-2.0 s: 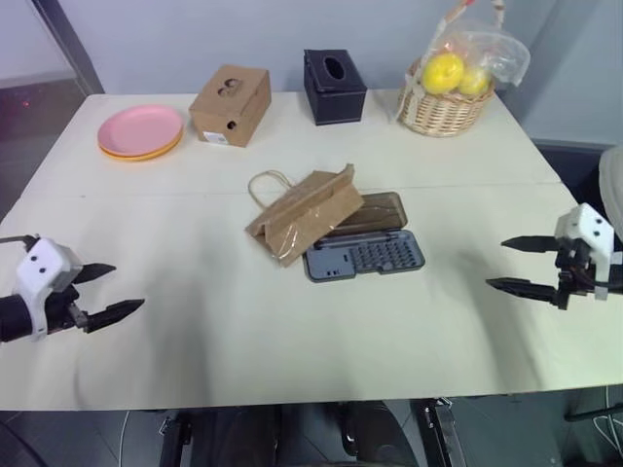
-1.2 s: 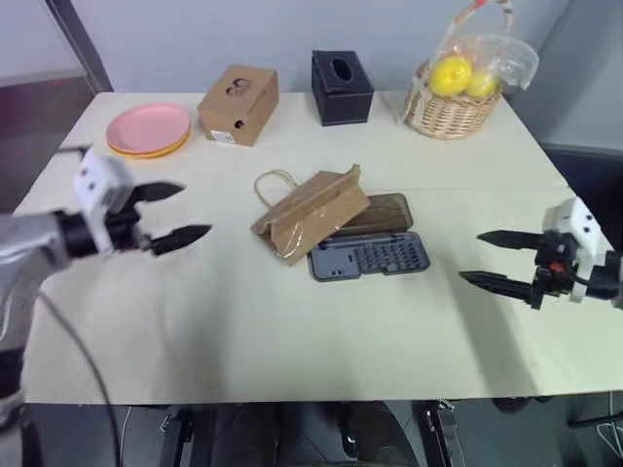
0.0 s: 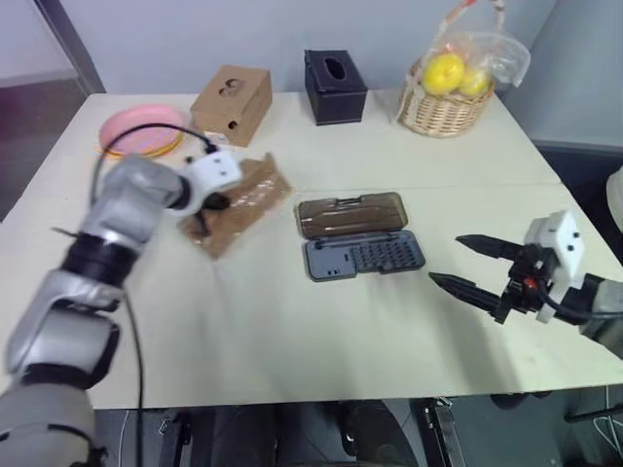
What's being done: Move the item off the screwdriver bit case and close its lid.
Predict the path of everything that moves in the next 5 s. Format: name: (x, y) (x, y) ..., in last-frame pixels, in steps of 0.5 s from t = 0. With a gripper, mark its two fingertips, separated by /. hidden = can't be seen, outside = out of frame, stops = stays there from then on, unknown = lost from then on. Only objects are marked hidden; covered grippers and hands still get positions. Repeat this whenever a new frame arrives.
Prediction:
brown paper bag: (234, 203) (163, 224) (112, 250) (77, 267) (66, 271) stops
screwdriver bit case with hinged lid: (358, 236) (358, 236) (358, 236) (355, 235) (349, 234) (348, 235) (347, 235) (349, 234) (342, 250) (343, 250) (327, 242)
left gripper: (224, 198)/(231, 204) (192, 190)/(202, 206) (188, 177)/(201, 206) (260, 214)/(267, 244) (248, 218)/(258, 247) (237, 214)/(249, 244) (238, 207)/(250, 237) (238, 206)/(251, 237) (237, 204)/(249, 235) stops
right gripper: (455, 238)/(428, 274) (447, 223)/(424, 260) (443, 205)/(423, 244) (397, 180)/(385, 210) (354, 199)/(356, 217) (345, 201)/(349, 217) (357, 198)/(356, 216) (364, 198)/(366, 214) (366, 207)/(374, 216) (338, 212)/(348, 223) (345, 208)/(361, 221)

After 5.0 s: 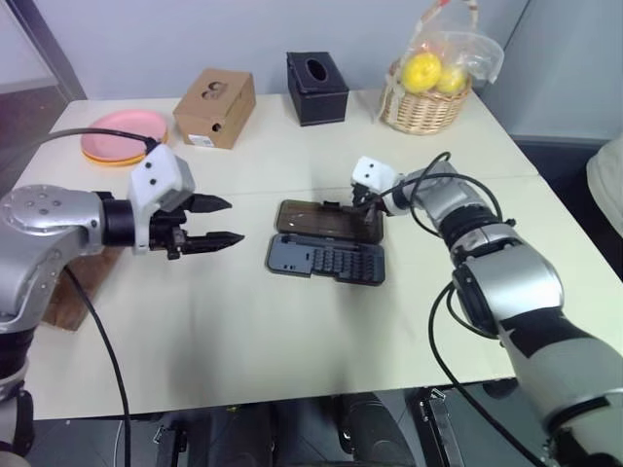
brown paper bag: (66, 271) (66, 271) (66, 271) (60, 277) (60, 277) (65, 273) (77, 264) stops
screwdriver bit case with hinged lid: (327, 242) (324, 246) (324, 246) (310, 270) (306, 304) (310, 308) (318, 306) (318, 306) (316, 306) stops
left gripper: (233, 205)/(245, 236) (232, 210)/(244, 240) (233, 208)/(244, 238) (226, 253)/(233, 285) (239, 301)/(242, 339) (247, 313)/(251, 350) (267, 341)/(271, 354) (283, 337)/(284, 341) (280, 340)/(281, 343) (278, 337)/(278, 341) (278, 335)/(278, 339)
right gripper: (345, 208)/(361, 221) (347, 212)/(359, 221) (339, 211)/(351, 220) (338, 231)/(346, 241) (319, 251)/(331, 266) (319, 250)/(328, 278) (329, 216)/(332, 252) (338, 234)/(338, 268) (327, 250)/(329, 257) (333, 252)/(335, 256) (337, 251)/(339, 255)

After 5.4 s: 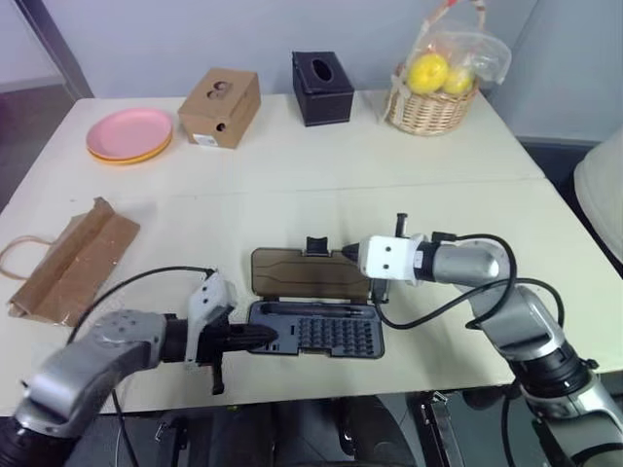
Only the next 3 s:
brown paper bag: (77, 264) (77, 264) (83, 258) (86, 256) (86, 256) (86, 256) (93, 253)
screwdriver bit case with hinged lid: (315, 303) (316, 306) (318, 306) (324, 311) (325, 332) (326, 333) (326, 323)
left gripper: (278, 333)/(278, 337) (232, 211)/(233, 214) (276, 261)/(276, 265) (288, 261)/(290, 266) (304, 321)/(303, 326) (313, 279)/(313, 283) (320, 295)/(318, 299)
right gripper: (341, 250)/(343, 254) (341, 252)/(343, 256) (340, 250)/(342, 254) (386, 204)/(374, 242) (400, 372)/(400, 377) (340, 371)/(341, 375) (335, 353)/(336, 357)

